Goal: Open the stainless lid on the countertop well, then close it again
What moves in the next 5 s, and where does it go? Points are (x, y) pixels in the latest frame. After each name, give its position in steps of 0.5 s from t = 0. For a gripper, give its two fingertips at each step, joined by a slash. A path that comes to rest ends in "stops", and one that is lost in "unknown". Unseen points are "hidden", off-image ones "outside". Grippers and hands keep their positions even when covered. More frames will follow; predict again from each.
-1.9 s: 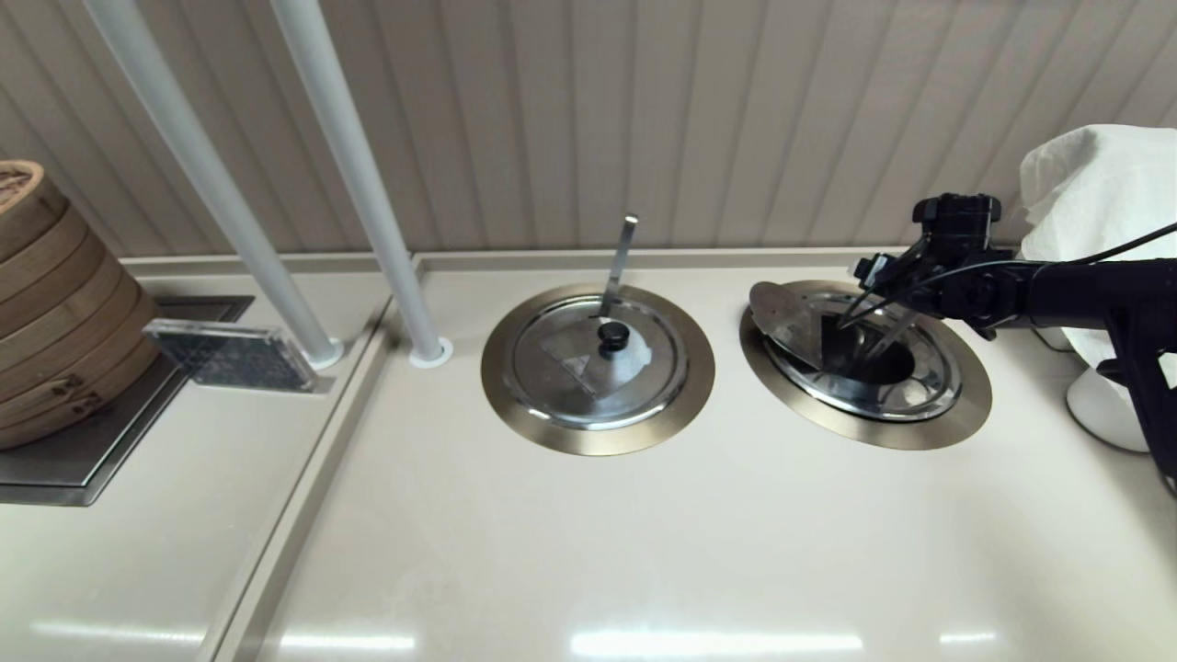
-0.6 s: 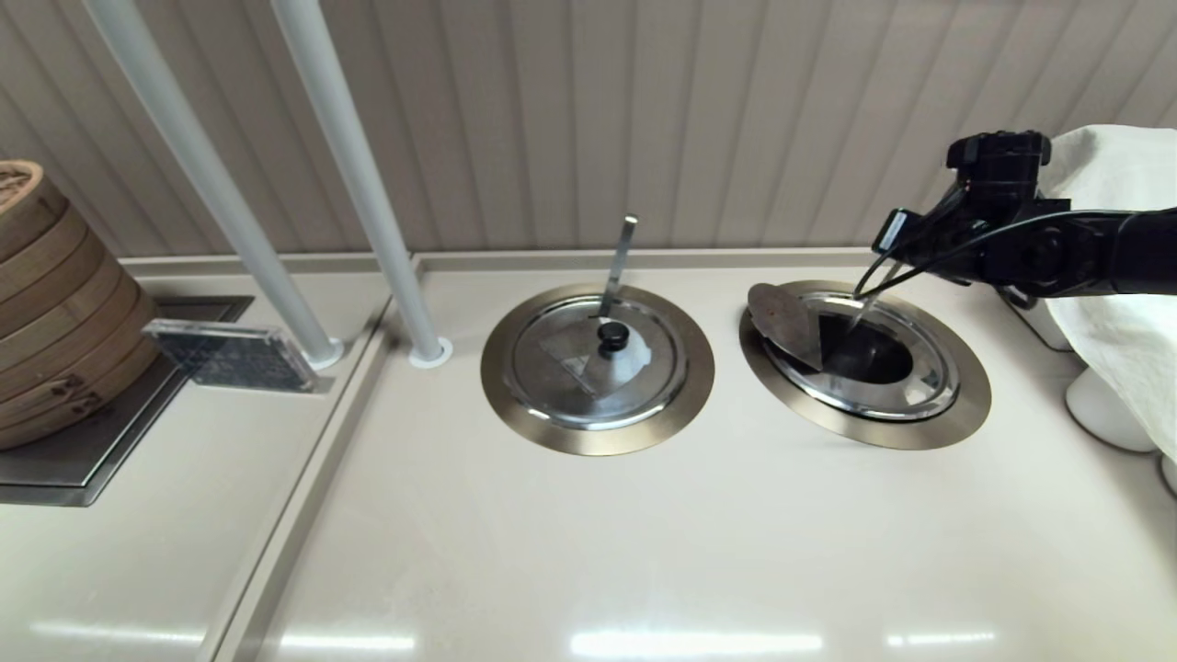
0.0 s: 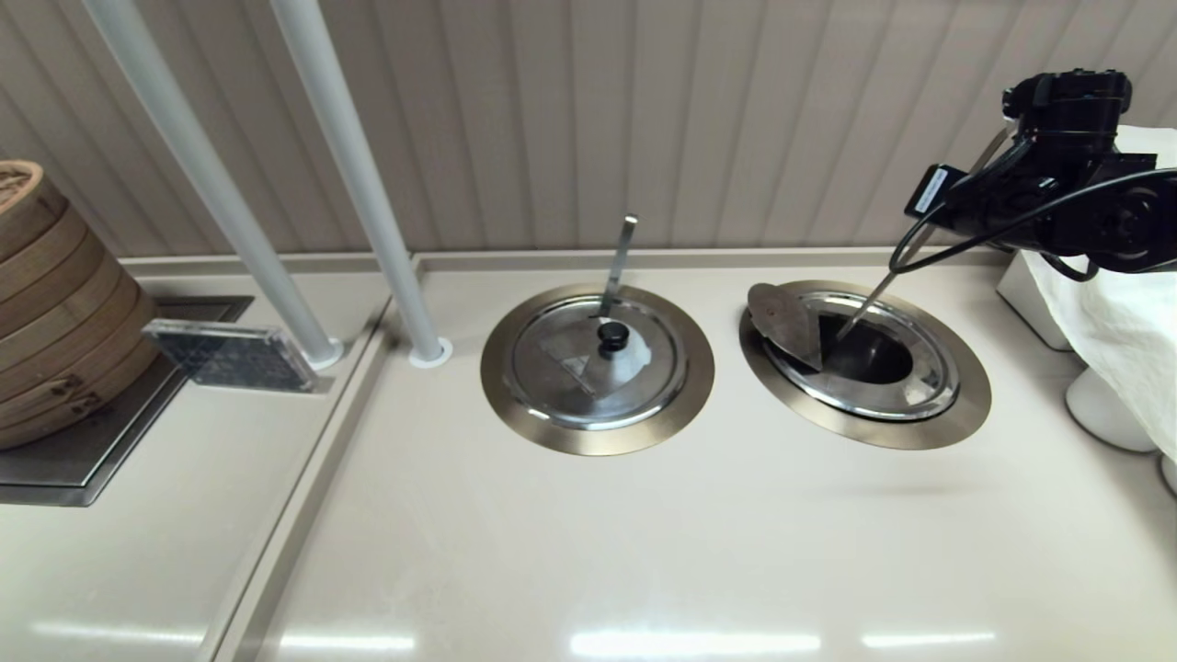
long-handled steel ladle: (890, 276) (910, 287) (894, 287) (889, 303) (898, 298) (892, 304) (893, 318) (880, 303) (883, 313) (878, 321) (881, 325)
robot's right gripper: (919, 207)/(922, 208) (915, 244)/(917, 244) (921, 227)/(923, 228) (907, 239)/(909, 240) (930, 243)/(932, 243) (902, 247)/(904, 248) (930, 257)/(932, 257) (900, 249)/(902, 249) (895, 265)/(897, 265) (880, 265)/(913, 272) (860, 271)/(922, 282)

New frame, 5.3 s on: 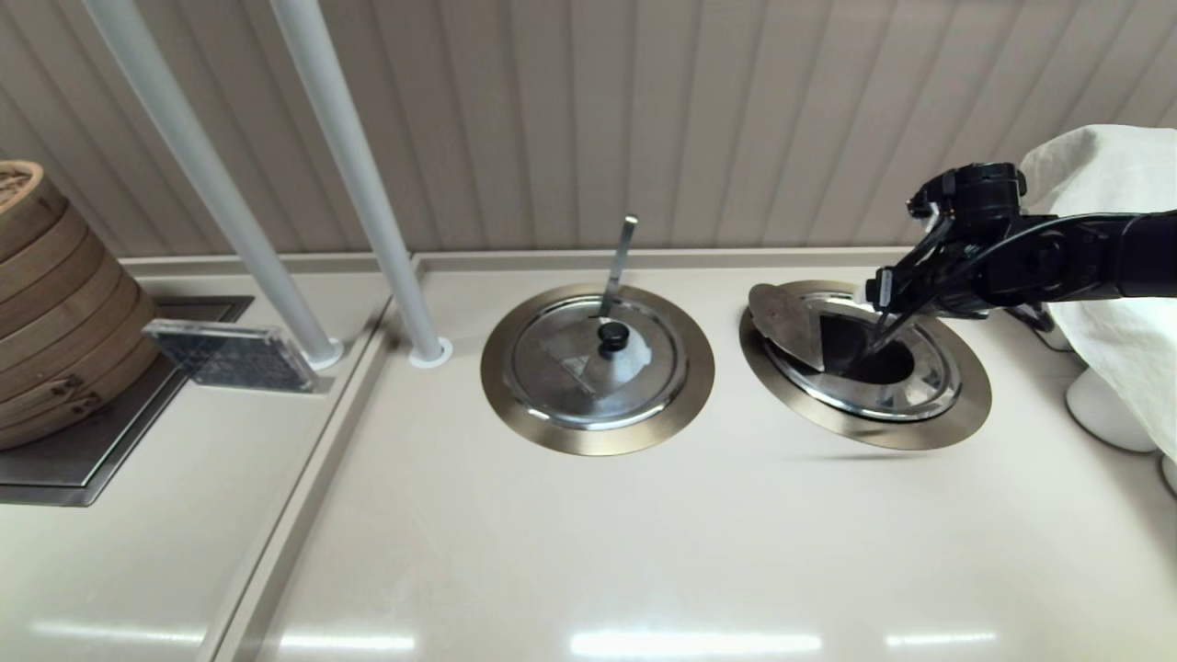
stainless hinged lid with black knob: (787, 324) (787, 324) (787, 323) (788, 322) (788, 321) (797, 323) (823, 334) (849, 345) (864, 351) stops
long-handled steel ladle: (888, 331) hidden hidden hidden hidden (924, 306) (927, 309) stops
robot's right gripper: (857, 296)/(931, 303) (831, 281)/(914, 281) (762, 385)/(842, 333) (731, 372)/(808, 328) (759, 341)/(836, 306) (775, 324)/(856, 293) (828, 285)/(920, 256) (902, 245)/(1011, 216) (931, 225)/(1046, 201) (1043, 216)/(1157, 219) (1152, 174)/outside

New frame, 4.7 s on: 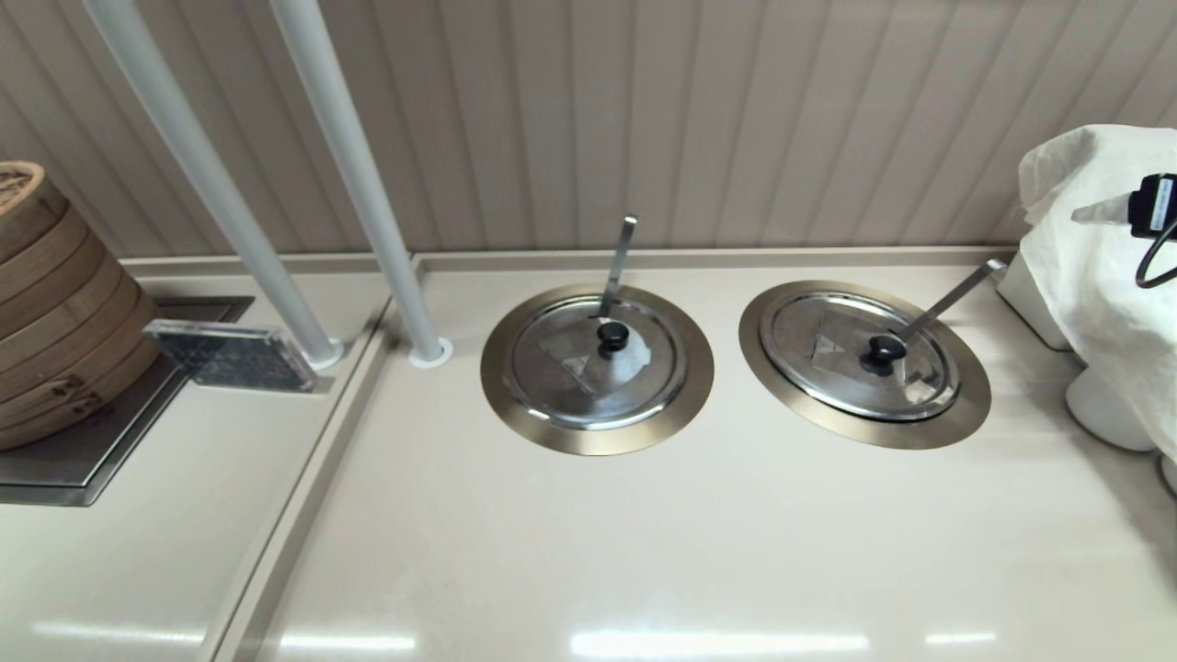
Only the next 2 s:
robot's right gripper: (1074, 215)/(1146, 224) outside outside outside outside

